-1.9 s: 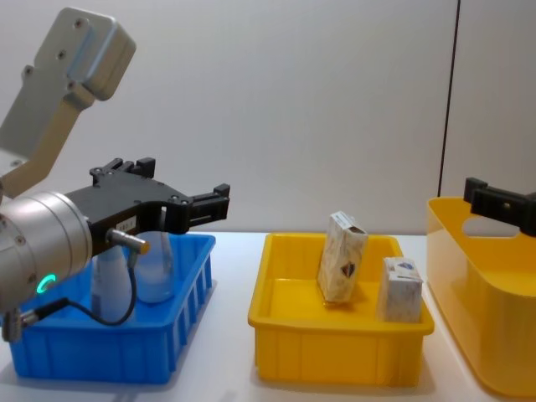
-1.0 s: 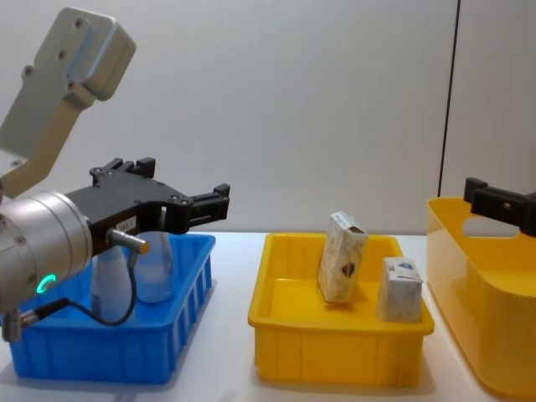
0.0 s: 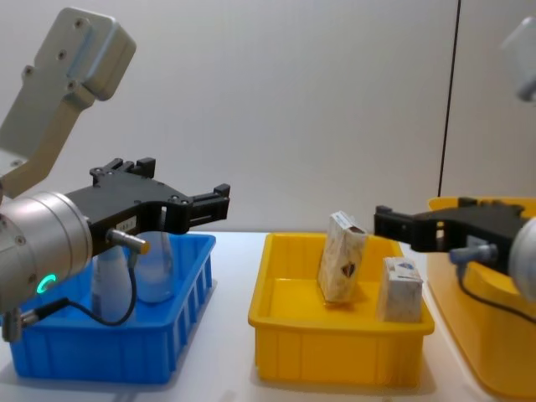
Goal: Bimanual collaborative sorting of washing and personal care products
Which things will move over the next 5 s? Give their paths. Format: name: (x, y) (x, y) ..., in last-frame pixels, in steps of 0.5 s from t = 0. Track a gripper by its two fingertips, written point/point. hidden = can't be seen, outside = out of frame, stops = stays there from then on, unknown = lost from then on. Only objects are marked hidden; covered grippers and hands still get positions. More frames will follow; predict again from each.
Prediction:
small white patterned carton: (399, 307) (399, 307) (399, 307) (399, 307) (399, 307) (399, 307) (399, 307) (398, 307) (394, 302) (390, 279) (397, 218)
right gripper: (380, 217)/(466, 206) (372, 234)/(456, 224) (363, 250)/(447, 241) (354, 267)/(438, 259) (354, 269)/(437, 261) (352, 275)/(435, 266) (353, 285)/(434, 278) (365, 290)/(429, 284) (374, 285)/(413, 282) (371, 261)/(410, 257) (383, 199)/(420, 195)

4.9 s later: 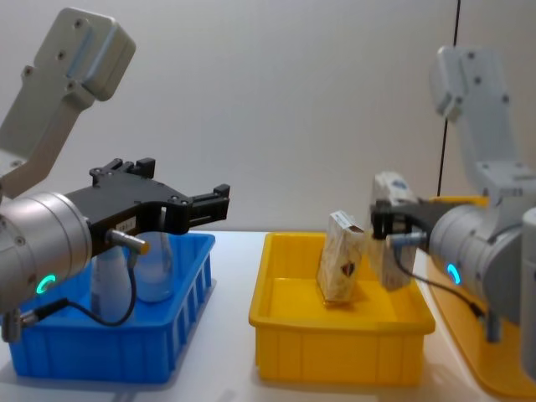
small white patterned carton: (391, 231) (420, 164) (469, 171) (508, 203) (525, 227) (505, 279) (497, 300) stops
left gripper: (148, 166)/(224, 193) (148, 166)/(224, 193) (148, 166)/(224, 193) (148, 166)/(224, 193) (148, 166)/(224, 193) (148, 166)/(224, 193) (139, 164)/(215, 193) (123, 162)/(201, 191) (91, 170)/(171, 198) (69, 191)/(150, 212) (67, 214)/(146, 229)
right gripper: (376, 213)/(413, 209) (410, 146)/(447, 141) (456, 151)/(493, 146) (494, 183)/(532, 178) (509, 204)/(534, 199) (496, 207)/(534, 202) (482, 199)/(534, 191) (467, 183)/(534, 171) (459, 175)/(534, 159) stops

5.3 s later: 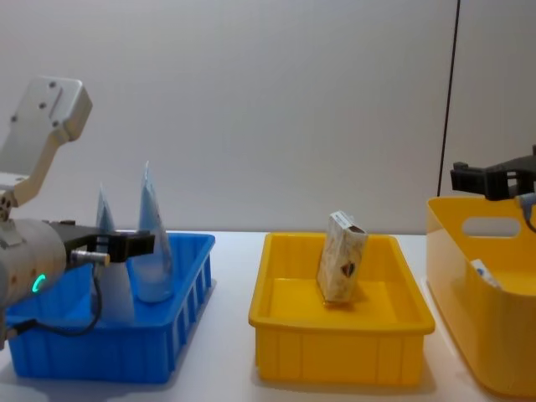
light blue tube with red logo: (110, 263) (105, 263) (101, 262) (101, 258) (108, 233) (121, 190) (148, 162) (194, 136) (243, 113) (267, 104) (275, 101)
left gripper: (68, 229)/(145, 240) (74, 240)/(134, 250) (82, 250)/(122, 258) (93, 249)/(117, 255) (100, 221)/(125, 228) (111, 175)/(139, 183) (137, 147)/(166, 155) (184, 122)/(213, 129) (235, 99)/(262, 104) (260, 91)/(286, 96) (269, 88)/(294, 93)
right gripper: (458, 173)/(534, 155) (458, 173)/(534, 155) (458, 173)/(534, 155) (458, 173)/(534, 155) (458, 173)/(534, 155) (458, 173)/(534, 155) (458, 173)/(534, 155) (458, 173)/(534, 155) (456, 174)/(534, 155) (438, 177)/(515, 155) (398, 181)/(468, 154)

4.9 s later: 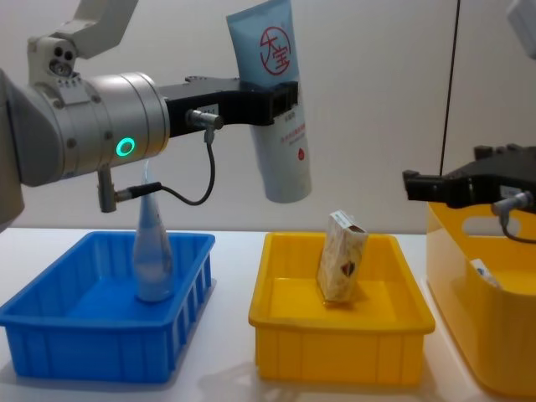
light blue tube with red logo: (274, 101) (277, 100) (277, 100) (277, 100) (277, 100) (276, 100) (274, 99) (276, 97) (292, 85) (334, 79) (389, 87)
left gripper: (269, 88)/(294, 93) (271, 87)/(296, 92) (272, 86)/(297, 91) (272, 86)/(297, 91) (272, 86)/(297, 91) (272, 86)/(297, 91) (272, 86)/(297, 91) (263, 84)/(309, 92) (253, 82)/(317, 93) stops
right gripper: (408, 180)/(480, 155) (358, 184)/(420, 152) (311, 191)/(363, 152) (290, 191)/(340, 149) (270, 190)/(319, 148) (258, 181)/(304, 144) (254, 175)/(287, 150) (254, 172)/(282, 150) (267, 161)/(296, 140) (304, 153)/(334, 135) (357, 157)/(389, 141)

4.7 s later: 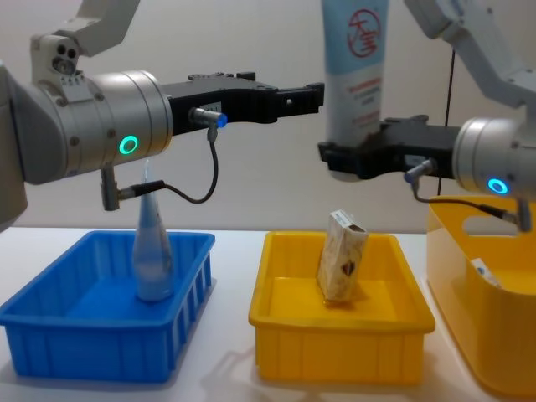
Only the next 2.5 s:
light blue tube with red logo: (354, 79) (412, 93) (469, 107) (525, 140) hidden hidden
right gripper: (323, 152)/(353, 134) (379, 161)/(412, 146) (435, 170)/(471, 158) (498, 199)/(525, 190) outside (523, 219)/(534, 209)

